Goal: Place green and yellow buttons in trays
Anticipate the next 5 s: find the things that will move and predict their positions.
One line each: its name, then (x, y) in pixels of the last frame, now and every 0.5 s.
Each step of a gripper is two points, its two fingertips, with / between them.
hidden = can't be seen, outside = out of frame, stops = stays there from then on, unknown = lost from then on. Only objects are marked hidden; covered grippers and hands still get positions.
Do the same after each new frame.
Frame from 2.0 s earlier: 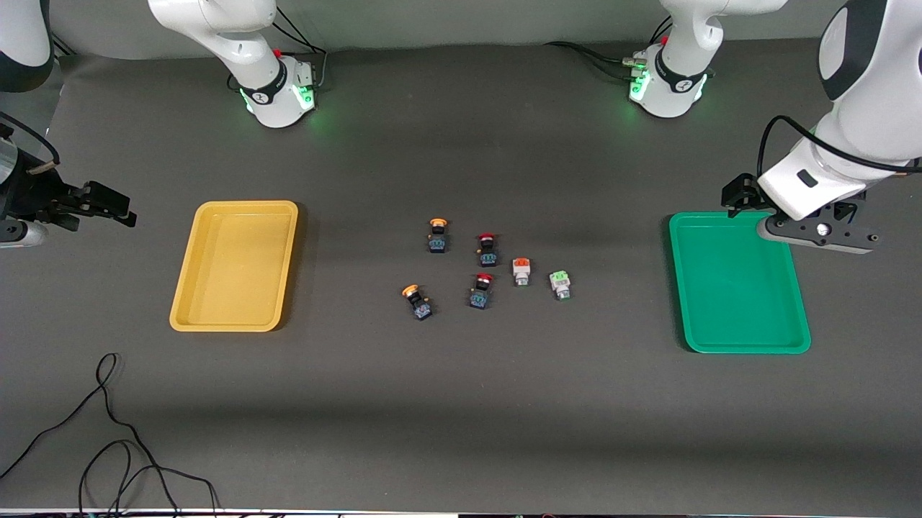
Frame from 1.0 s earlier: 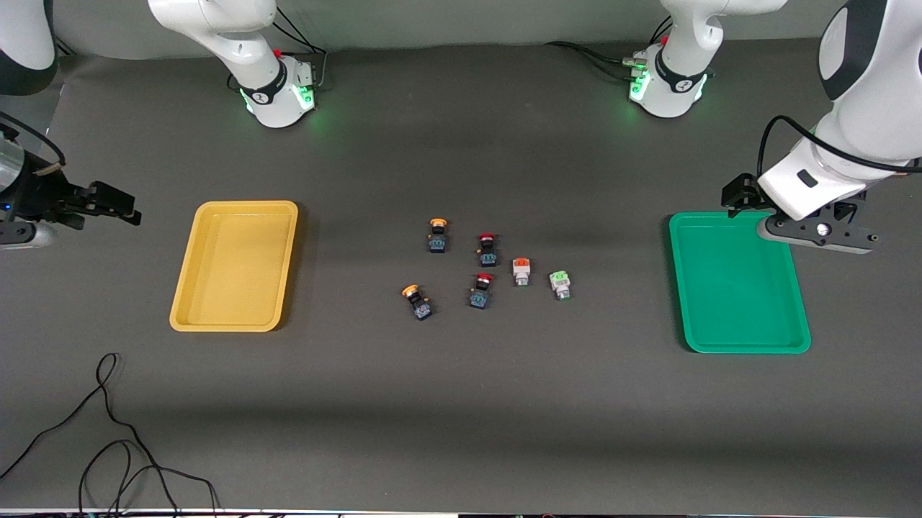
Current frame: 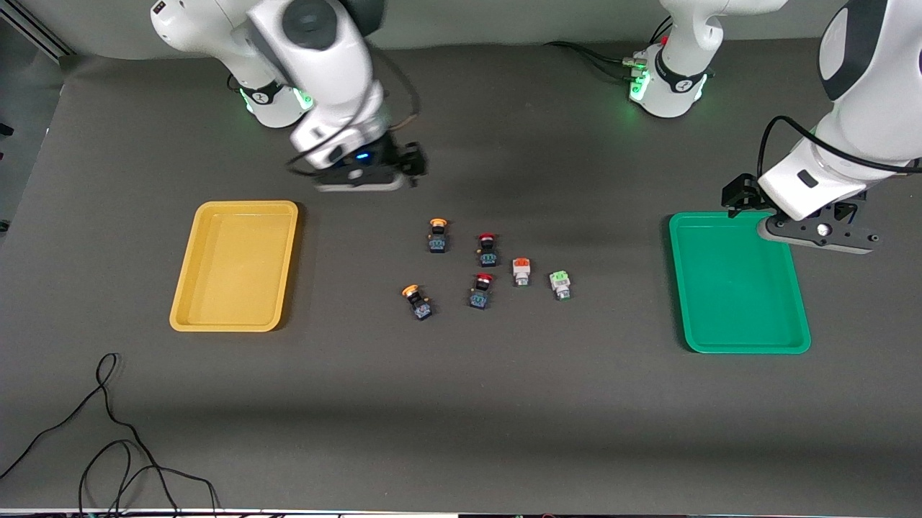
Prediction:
yellow-capped black button: (438, 235) (438, 235) (438, 235) hidden hidden hidden (225, 256) (208, 265) (209, 270) (214, 273) (217, 275)
green-capped white button: (560, 285) (560, 285) (560, 285) (560, 285) (560, 285) hidden hidden hidden hidden hidden (758, 268)
robot's left gripper: (733, 213)/(794, 222) (734, 212)/(794, 220) (709, 211)/(767, 214) (597, 245)/(646, 243) (555, 272)/(597, 269) (538, 275)/(575, 272) (543, 282)/(578, 277) (550, 285)/(565, 283) (566, 266)/(584, 263) (669, 254)/(690, 253) (772, 264)/(793, 267)
robot's right gripper: (366, 184)/(413, 184) (395, 189)/(439, 189) (412, 234)/(450, 234) (423, 245)/(449, 244) (426, 244)/(442, 243) (368, 229)/(387, 228) (208, 269)/(227, 266) (189, 274)/(205, 272) (204, 283)/(224, 280) (175, 300)/(214, 290) (183, 303)/(229, 294)

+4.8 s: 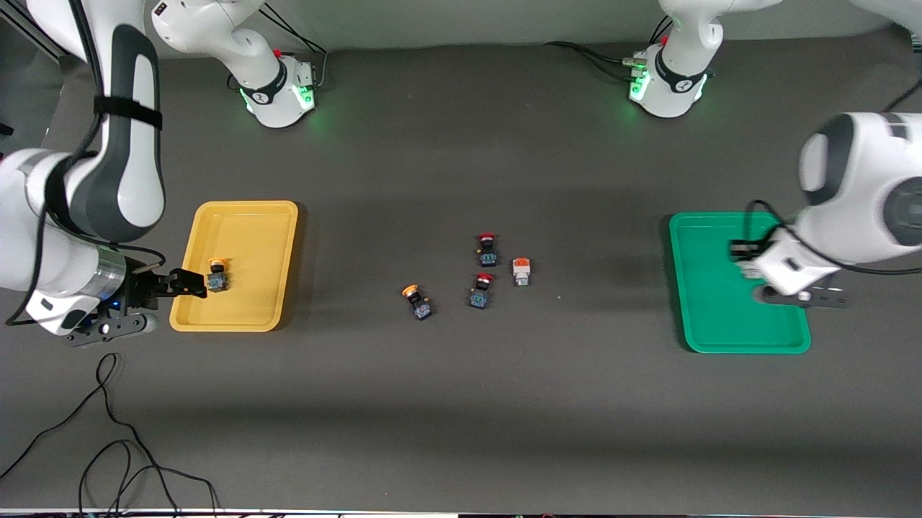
yellow-capped black button: (418, 301) (418, 301) (418, 301) (418, 301) hidden hidden (262, 279) (242, 281) (240, 282) (257, 280) (259, 279)
green-capped white button: (751, 263) (768, 275) (768, 284) (761, 287) stops
robot's left gripper: (733, 258)/(755, 258) (782, 272)/(802, 276) (754, 284)/(771, 287) (749, 285)/(772, 289) (762, 270)/(805, 277) (722, 254)/(773, 258) (573, 258)/(620, 251) (504, 274)/(544, 268) (501, 275)/(538, 272) (514, 273)/(532, 272) (533, 272)/(551, 270)
robot's right gripper: (158, 303)/(202, 293) (284, 287)/(329, 277) (400, 271)/(442, 259) (400, 308)/(437, 298) (412, 311)/(431, 306) (403, 305)/(420, 301) (327, 275)/(348, 273) (199, 285)/(219, 283) (236, 283)/(252, 282) (237, 285)/(269, 282) (203, 281)/(244, 272)

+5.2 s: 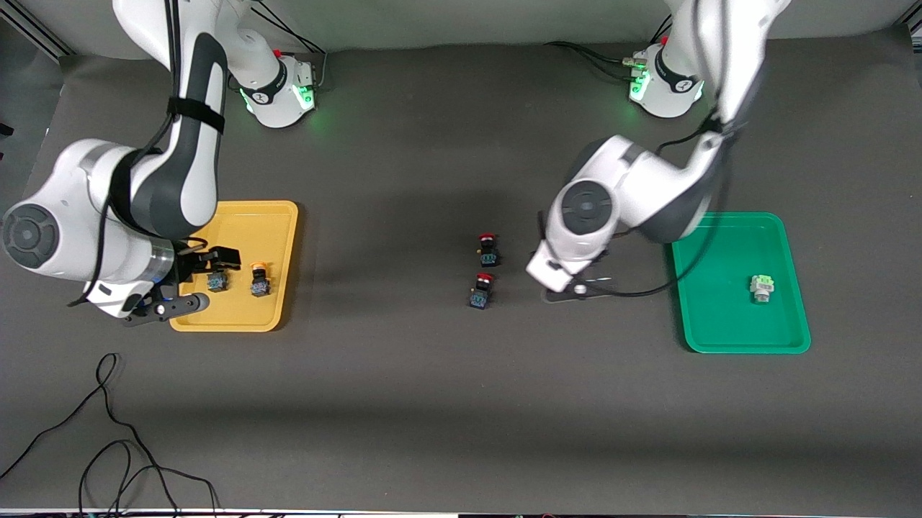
robot's left gripper: (555, 266)/(573, 263) (687, 265)/(709, 266) (768, 279)/(788, 284) (728, 281)/(746, 285) (707, 278)/(723, 279) (697, 281)/(713, 282) (695, 283)/(718, 284) (723, 274)/(766, 276) (758, 234)/(815, 238) (764, 223)/(826, 230) (766, 224)/(828, 232)
robot's right gripper: (192, 276)/(236, 266) (162, 264)/(214, 251) (141, 246)/(196, 238) (98, 228)/(150, 220) (80, 220)/(131, 215) (76, 218)/(129, 217) stops

